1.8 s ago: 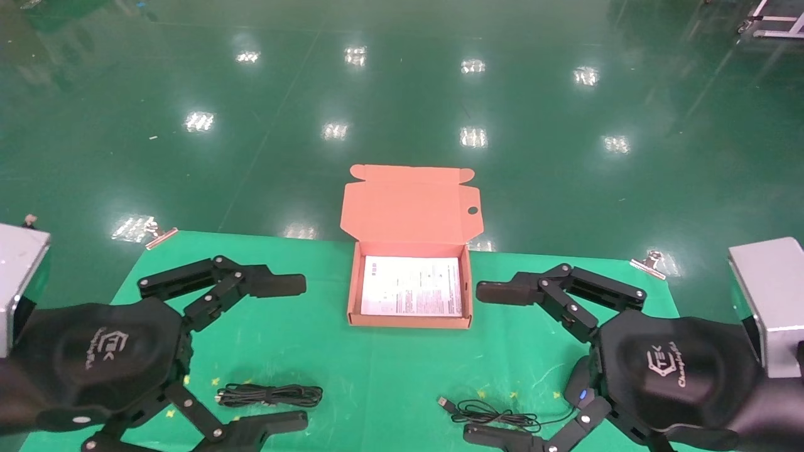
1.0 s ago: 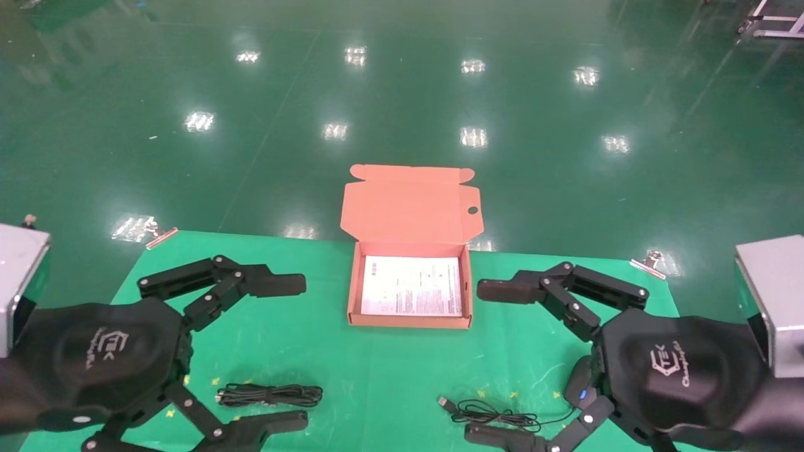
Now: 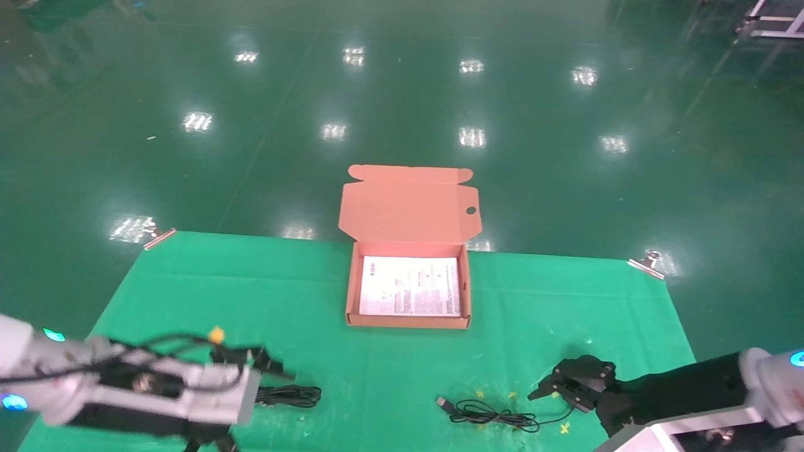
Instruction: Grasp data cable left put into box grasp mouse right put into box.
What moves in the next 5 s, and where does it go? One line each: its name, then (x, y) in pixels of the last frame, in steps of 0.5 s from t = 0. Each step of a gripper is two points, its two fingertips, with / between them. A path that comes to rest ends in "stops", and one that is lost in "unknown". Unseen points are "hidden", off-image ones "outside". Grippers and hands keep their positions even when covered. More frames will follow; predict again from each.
bundled black data cable: (269, 395) (269, 395) (269, 395) (269, 395) (269, 395) (269, 395) (270, 395) (273, 394) (273, 391) (274, 368) (281, 307)
black wired mouse: (585, 382) (585, 382) (585, 382) (585, 382) (585, 382) (585, 382) (585, 382) (585, 382) (585, 381) (576, 366) (536, 298)
robot's left gripper: outside/(291, 393) (254, 451)/(270, 391) (257, 434)/(261, 381) (265, 431)/(262, 383) (259, 425)/(257, 378) (260, 422)/(258, 380) (262, 415)/(262, 390) (263, 408)/(263, 398) (263, 407)/(263, 399) (262, 379)/(262, 372) (262, 329)/(261, 322)
robot's right gripper: outside/(536, 412) outside/(549, 413) outside/(535, 412) outside/(519, 406) (529, 450)/(511, 398) (528, 448)/(511, 400) (523, 440)/(512, 409) (518, 429)/(515, 420) (517, 425)/(516, 422) (522, 392)/(521, 389) (549, 313)/(549, 310)

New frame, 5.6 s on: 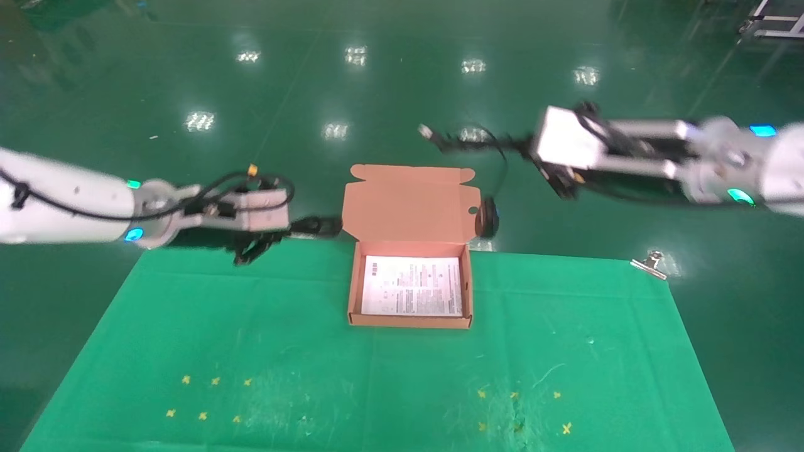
bundled black data cable: (290, 234) (277, 205) (264, 176) (250, 162) (233, 171) (247, 180) (269, 187) (311, 207) (380, 245) (422, 267) (416, 271)
black wired mouse: (487, 217) (458, 214) (429, 211) (404, 228) (383, 273) (389, 289) (402, 297) (410, 301) stops
robot's left gripper: (277, 239)/(276, 232) (279, 165)/(278, 158) (264, 157)/(263, 150) (221, 179)/(219, 172) (209, 186)/(208, 179) (209, 187)/(207, 179) (226, 193)/(224, 186) (312, 221)/(311, 215) (383, 259)/(382, 253) (409, 275)/(409, 269) (407, 255)/(407, 242)
robot's right gripper: (511, 160)/(512, 157) (450, 83)/(450, 80) (424, 88)/(425, 85) (403, 147)/(404, 145) (390, 206)/(391, 203) (412, 244)/(413, 241) (416, 252)/(417, 249) (461, 225)/(467, 211) (514, 210)/(531, 177) (527, 217)/(551, 173) (531, 197)/(556, 149)

